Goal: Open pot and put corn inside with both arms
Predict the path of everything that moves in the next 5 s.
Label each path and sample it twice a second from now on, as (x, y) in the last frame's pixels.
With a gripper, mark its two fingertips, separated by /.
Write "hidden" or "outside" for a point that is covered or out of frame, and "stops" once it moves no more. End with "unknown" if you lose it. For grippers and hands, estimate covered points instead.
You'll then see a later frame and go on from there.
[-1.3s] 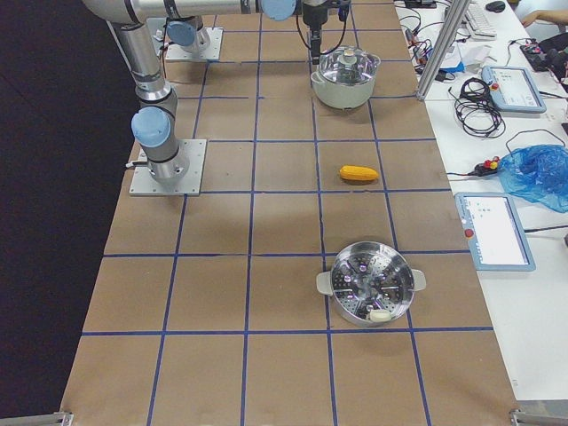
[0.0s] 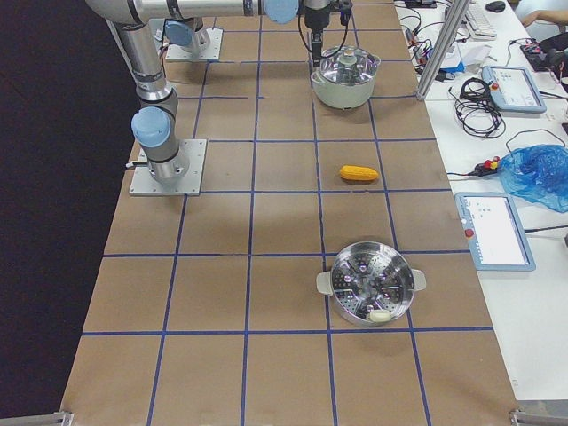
yellow corn cob: (359, 174) (359, 174) (359, 174) (359, 174) (361, 166) (364, 153) (368, 138) (378, 96) (364, 84) (349, 74) (345, 76)
glass pot lid: (347, 64) (347, 64) (347, 64) (347, 64) (347, 56) (346, 44) (345, 32) (346, 12) (345, 26) (344, 41) (343, 44)
right gripper: (317, 67)/(317, 60) (347, 118)/(346, 111) (367, 160)/(366, 151) (364, 181)/(363, 169) (364, 179)/(363, 167) (365, 164)/(364, 154) (368, 146)/(367, 138) (377, 103)/(376, 95) (364, 90)/(363, 83) (350, 79)/(350, 72) (348, 74)/(348, 67)
left gripper: outside outside (352, 52)/(352, 45) (352, 59)/(352, 52) (351, 53)/(351, 47) (350, 40)/(350, 35) (349, 28)/(349, 24) outside outside outside outside

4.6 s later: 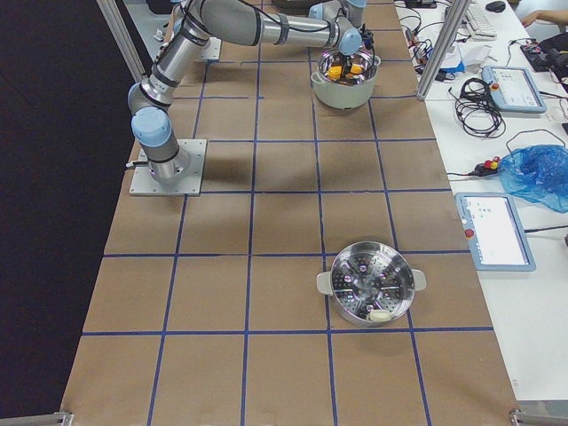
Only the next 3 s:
right gripper: (346, 75)/(346, 69) (346, 74)/(345, 67) (327, 74)/(327, 67) (309, 75)/(309, 67) stops

